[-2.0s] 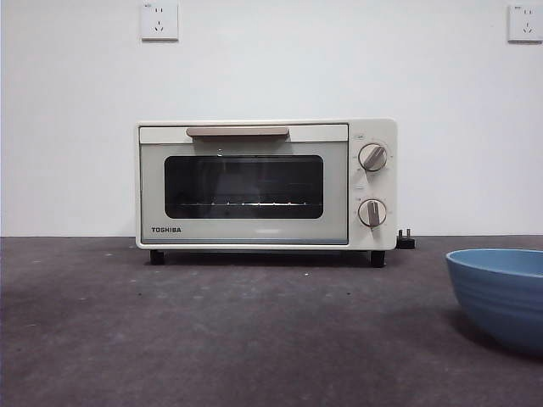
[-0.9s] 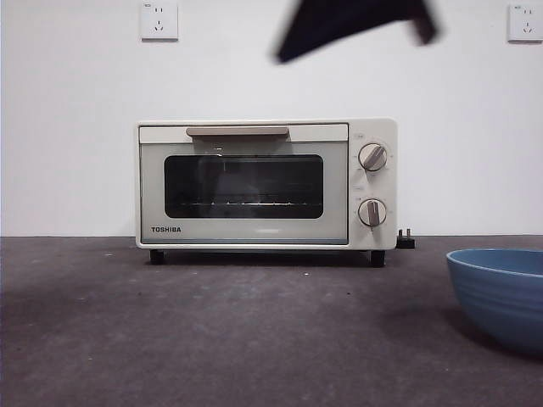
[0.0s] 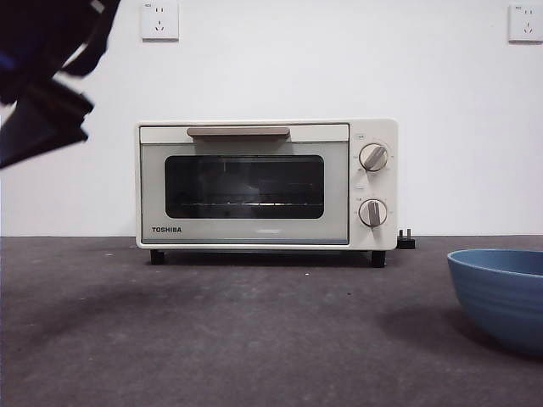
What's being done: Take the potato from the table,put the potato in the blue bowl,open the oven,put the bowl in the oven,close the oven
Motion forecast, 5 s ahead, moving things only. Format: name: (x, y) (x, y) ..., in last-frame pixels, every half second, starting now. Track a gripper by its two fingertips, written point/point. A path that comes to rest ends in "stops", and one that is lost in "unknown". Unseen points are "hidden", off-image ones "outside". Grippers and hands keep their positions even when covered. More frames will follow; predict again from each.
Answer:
brown potato: hidden hidden hidden hidden (153, 58) (368, 52) (514, 170) (531, 240) (532, 275) (532, 287) (530, 287)
right gripper: (0, 165)/(0, 170) (0, 243)/(0, 237) (0, 312)/(0, 303) (14, 228)/(27, 221) (120, 68)/(171, 70) (346, 58)/(377, 57) (500, 181)/(519, 173) (513, 249)/(530, 240) (493, 264)/(514, 253) (474, 203)/(487, 192) outside

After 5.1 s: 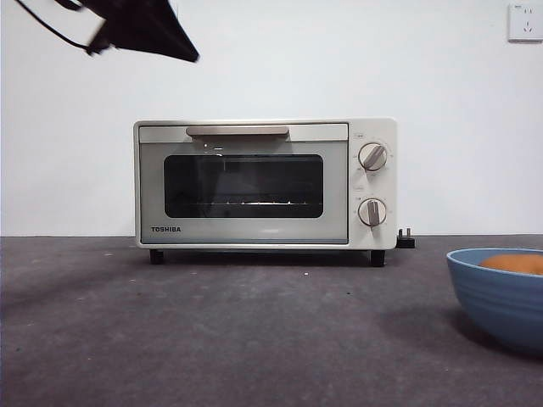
oven door with glass window: (243, 184) (243, 184) (243, 184) (243, 184) (242, 185) (240, 187) (238, 191) (228, 240) (229, 250) stops
left gripper: (195, 61)/(199, 57) (216, 114)/(220, 110) (215, 127)/(219, 124) (215, 130)/(219, 126) (218, 131)/(222, 127) (212, 139)/(216, 136) (201, 155)/(207, 150) (165, 264)/(172, 259) (177, 267)/(184, 262) (157, 180)/(165, 175) (61, 94)/(75, 88)

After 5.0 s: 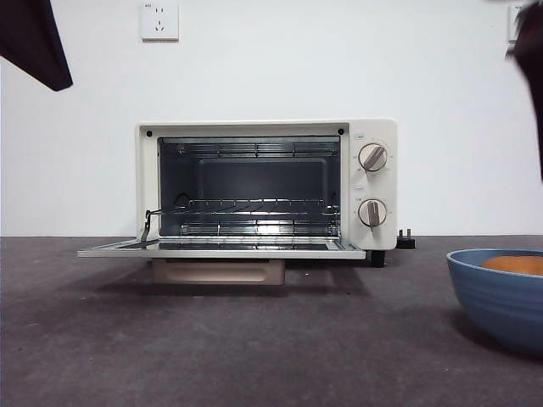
brown potato: (529, 287) (530, 287) (532, 284) (498, 278) hidden (266, 170) (269, 165) (273, 173) hidden hidden hidden
blue bowl: (533, 300) (533, 300) (537, 299) (488, 285) (344, 127) (278, 175) (271, 174) (273, 183) (266, 187) stops
left gripper: (57, 91)/(71, 84) (46, 86)/(61, 80) (46, 86)/(61, 80) (44, 86)/(59, 79) (9, 73)/(26, 67) (8, 58)/(25, 52) outside outside outside outside outside
right gripper: (541, 183)/(541, 187) outside outside (534, 274)/(535, 285) (400, 124)/(403, 136) (322, 171)/(327, 179) (297, 177)/(300, 185) (292, 183)/(300, 194) (285, 178)/(298, 190) (281, 171)/(294, 180) (293, 104)/(310, 109)

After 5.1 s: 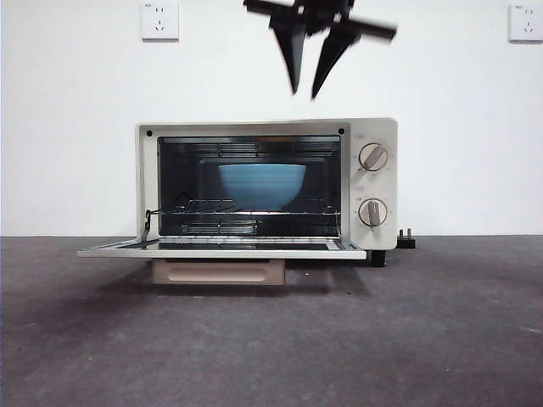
oven door with glass window: (229, 250) (229, 250) (229, 250) (229, 250) (230, 248) (233, 223) (239, 194) (243, 184) stops
left gripper: outside (57, 88)/(66, 82) (70, 229)/(77, 223) (69, 273)/(76, 267) (82, 276)/(88, 270) (110, 242)/(114, 237) (139, 173)/(141, 169) (153, 104)/(156, 100) (134, 67)/(137, 63) outside outside

